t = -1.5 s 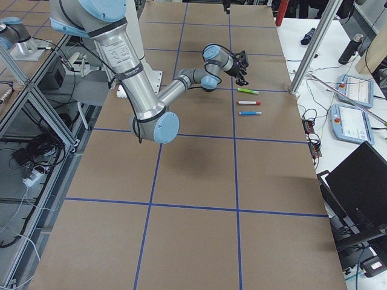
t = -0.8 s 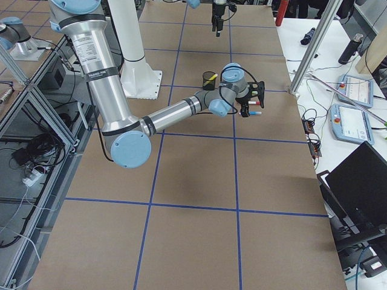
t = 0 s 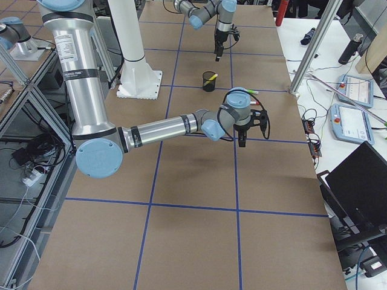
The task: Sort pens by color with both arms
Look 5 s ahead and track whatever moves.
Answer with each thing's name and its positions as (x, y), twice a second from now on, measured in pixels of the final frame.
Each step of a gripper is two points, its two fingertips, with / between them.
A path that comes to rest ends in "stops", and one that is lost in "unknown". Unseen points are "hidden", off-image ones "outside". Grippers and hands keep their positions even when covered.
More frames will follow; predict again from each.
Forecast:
yellow marker pen: (210, 80) (210, 80) (210, 80) (210, 79) (210, 76) (210, 73) (221, 67) (241, 59) (256, 57) (262, 62) (260, 69)
robot's left gripper: (216, 54)/(217, 61) (220, 62)/(220, 70) (216, 70)/(216, 78) (216, 73)/(216, 79) (215, 74)/(215, 78) (216, 72)/(216, 74) (220, 55)/(220, 56) (239, 44)/(239, 45) (259, 46)/(260, 47) (258, 59)/(258, 60) (256, 64)/(256, 65)
robot's right gripper: (244, 128)/(243, 145) (242, 135)/(244, 152) (242, 136)/(244, 152) (242, 136)/(244, 152) (242, 135)/(244, 152) (243, 134)/(245, 151) (244, 134)/(247, 150) (247, 130)/(250, 146) (249, 128)/(252, 144) stops

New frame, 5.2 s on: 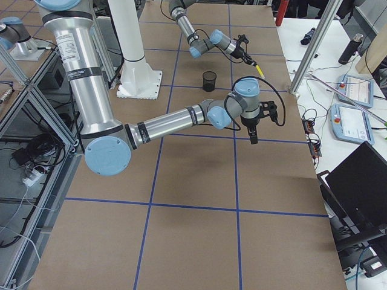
yellow marker pen: (260, 71) (253, 77) (249, 80) stops
robot's left gripper: (254, 66)/(255, 67) (252, 66)/(253, 69) (250, 61)/(251, 69) (249, 46)/(248, 56) (246, 20)/(243, 28) (238, 2)/(236, 9) outside/(224, 3) stops
robot's right gripper: (250, 127)/(254, 143) (250, 127)/(254, 143) (251, 127)/(254, 143) (255, 123)/(258, 139) (258, 127)/(260, 142) (253, 149)/(257, 167) (241, 167)/(244, 186) stops

